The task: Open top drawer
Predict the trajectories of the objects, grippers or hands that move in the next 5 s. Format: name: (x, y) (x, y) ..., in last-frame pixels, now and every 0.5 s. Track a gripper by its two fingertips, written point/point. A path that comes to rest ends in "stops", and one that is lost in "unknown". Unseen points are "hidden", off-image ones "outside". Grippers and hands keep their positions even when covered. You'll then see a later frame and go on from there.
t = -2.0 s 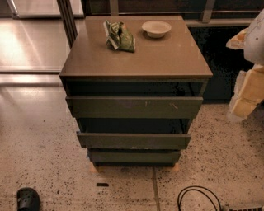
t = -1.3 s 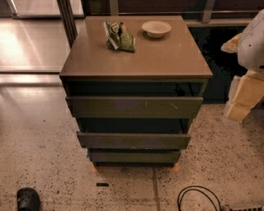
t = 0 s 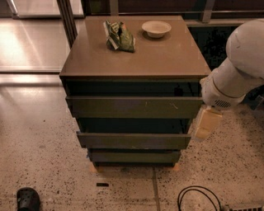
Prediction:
robot gripper: (200, 82)/(197, 139) (197, 82)/(195, 139) (189, 84)/(189, 138) (178, 88)/(183, 140) (173, 90)/(181, 142) (169, 93)/(178, 144) (162, 97)/(171, 146) (156, 98)/(164, 146) (158, 97)/(163, 145) (158, 96)/(161, 142) (153, 93)/(157, 139)

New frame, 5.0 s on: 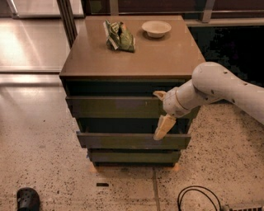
grey top drawer: (134, 105) (134, 105) (134, 105) (134, 105) (134, 105) (134, 108) (134, 110) (134, 111) (134, 113) (134, 116) (134, 119)
robot gripper: (153, 93)/(157, 139) (148, 94)/(152, 137) (143, 93)/(148, 134) (142, 94)/(147, 136) (144, 94)/(148, 138) (144, 98)/(151, 141) (142, 101)/(152, 144) (141, 103)/(153, 147) (141, 107)/(155, 149) (140, 112)/(156, 157) (140, 116)/(158, 163)

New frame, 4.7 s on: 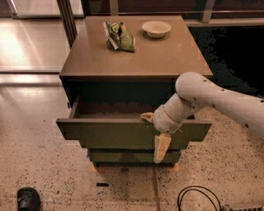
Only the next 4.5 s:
grey top drawer: (134, 119) (134, 119) (134, 120) (134, 121) (134, 122) (134, 126) (134, 128) (134, 129) (134, 131) (134, 134)
robot gripper: (140, 116)/(157, 162) (140, 117)/(158, 164) (139, 118)/(159, 166) (138, 121)/(160, 169) (137, 123)/(161, 172) (137, 130)/(166, 178) (137, 134)/(169, 182) (137, 138)/(172, 186) (136, 141)/(172, 189) (135, 146)/(172, 195)

